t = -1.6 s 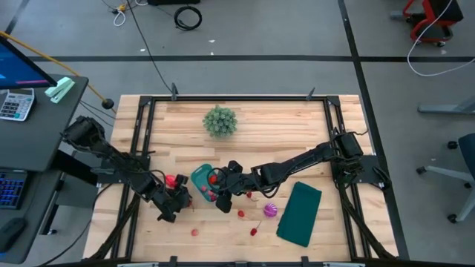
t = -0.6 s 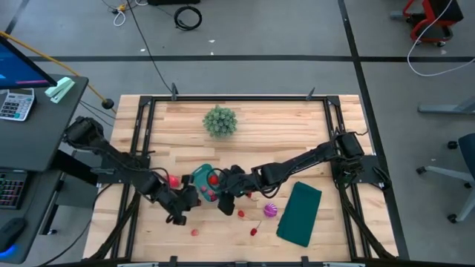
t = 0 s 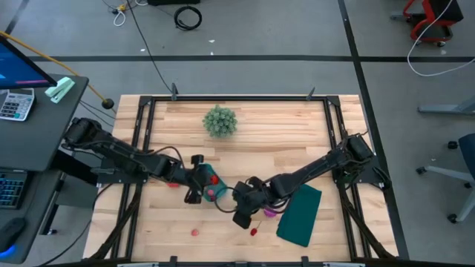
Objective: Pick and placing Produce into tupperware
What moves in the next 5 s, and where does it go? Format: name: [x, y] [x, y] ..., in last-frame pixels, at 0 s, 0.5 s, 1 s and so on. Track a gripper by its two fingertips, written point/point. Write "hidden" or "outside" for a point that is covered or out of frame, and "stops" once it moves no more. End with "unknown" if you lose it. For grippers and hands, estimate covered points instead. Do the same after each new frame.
robot's left gripper: [212, 180]/[211, 184] [212, 178]/[211, 184] [212, 177]/[211, 184] [212, 177]/[211, 185] [212, 177]/[211, 184] [208, 173]/[208, 179] [189, 159]/[189, 165] [185, 158]/[185, 163] stops
robot's right gripper: [235, 208]/[238, 202] [247, 198]/[252, 193] [251, 201]/[256, 196] [246, 197]/[250, 192] [247, 198]/[251, 193] [246, 194]/[247, 193] [224, 184]/[226, 182] [210, 177]/[211, 175] [211, 182]/[214, 178] [211, 223]/[211, 216] [237, 251]/[239, 243]

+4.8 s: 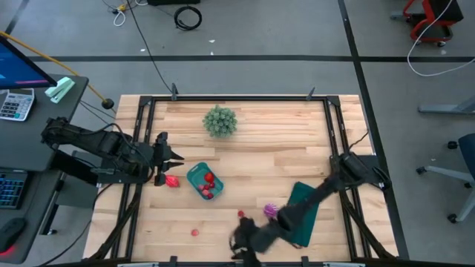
robot's right gripper: [231, 259]/[230, 250] [245, 248]/[247, 241] [251, 239]/[253, 231] [253, 229]/[254, 222] [246, 210]/[247, 202] [247, 212]/[248, 205] [254, 213]/[255, 206] [254, 210]/[255, 208] [249, 201]/[249, 201] [223, 162]/[223, 162] [204, 167]/[204, 167]

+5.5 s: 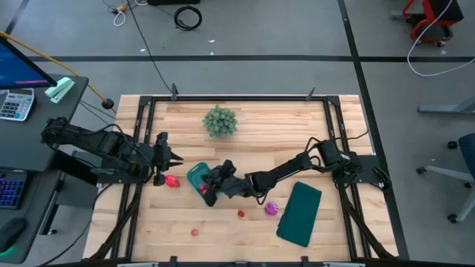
small red strawberry: [241, 214] [241, 214] [241, 214] hidden hidden hidden hidden hidden hidden [221, 179] [212, 181]
robot's right gripper: [201, 176]/[202, 175] [199, 189]/[201, 183] [222, 219]/[224, 214] [238, 222]/[241, 216] [237, 213]/[241, 207] [239, 216]/[243, 210] [237, 215]/[241, 209] [237, 215]/[240, 211] [231, 204]/[234, 200] [219, 174]/[223, 171] [212, 183]/[215, 179]

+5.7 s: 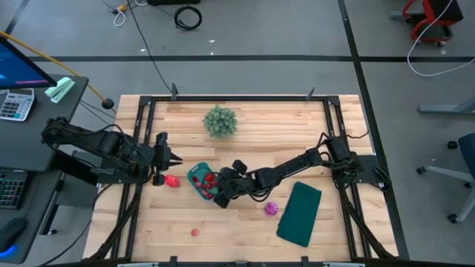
teal tupperware container: [205, 181] [223, 201] stops
dark red cherry: [210, 196] [220, 216] stops
dark red cherry: [209, 185] hidden hidden hidden [227, 209] [227, 209] [227, 209] [227, 209] [227, 209] hidden hidden
red cherry with stem: [194, 179] hidden hidden hidden [226, 193] [226, 193] [226, 193] [226, 193] [226, 193] hidden hidden
small red strawberry: [198, 184] [220, 199] hidden hidden [221, 199] [221, 199] [221, 199] [221, 199] [221, 199] hidden hidden
purple striped onion: [271, 208] [271, 208] [271, 208] hidden hidden hidden hidden hidden hidden [219, 190] [222, 188]
robot's right gripper: [214, 185]/[219, 177] [221, 219]/[223, 211] [209, 204]/[209, 195] [236, 206]/[239, 197] [265, 223]/[273, 211] [266, 214]/[275, 202] [269, 218]/[277, 206] [266, 215]/[274, 205] [243, 202]/[251, 193] [214, 197]/[219, 184] [218, 196]/[223, 183]

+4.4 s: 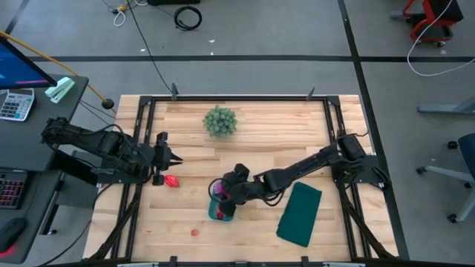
pink dragon fruit: [171, 181] [171, 181] [171, 181] [171, 181] hidden hidden hidden hidden hidden [183, 176] [187, 174]
robot's left gripper: [183, 160]/[182, 163] [185, 162]/[185, 165] [181, 175]/[180, 180] [176, 189]/[171, 197] [181, 181]/[177, 192] [178, 183]/[174, 193] [181, 184]/[179, 194] [169, 179]/[168, 189] [170, 178]/[168, 189] [173, 175]/[172, 185] [183, 174]/[183, 184]
robot's right gripper: [215, 195]/[220, 183] [218, 195]/[223, 183] [219, 195]/[224, 180] [218, 192]/[224, 178] [219, 192]/[224, 176] [225, 203]/[227, 185] [224, 200]/[227, 182] stops

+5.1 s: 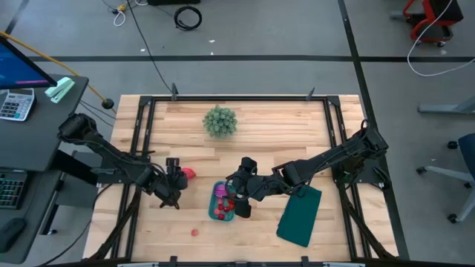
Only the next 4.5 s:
pink dragon fruit: [188, 174] [189, 174] [190, 174] [203, 182] [209, 196] [217, 206] [220, 210] stops
robot's left gripper: [185, 175]/[184, 185] [187, 170]/[187, 182] [190, 171]/[191, 182] [201, 172]/[202, 183] [213, 191]/[212, 203] [223, 202]/[220, 215] [223, 202]/[220, 215] [205, 207]/[201, 221] [193, 223]/[188, 236] [195, 226]/[191, 239]

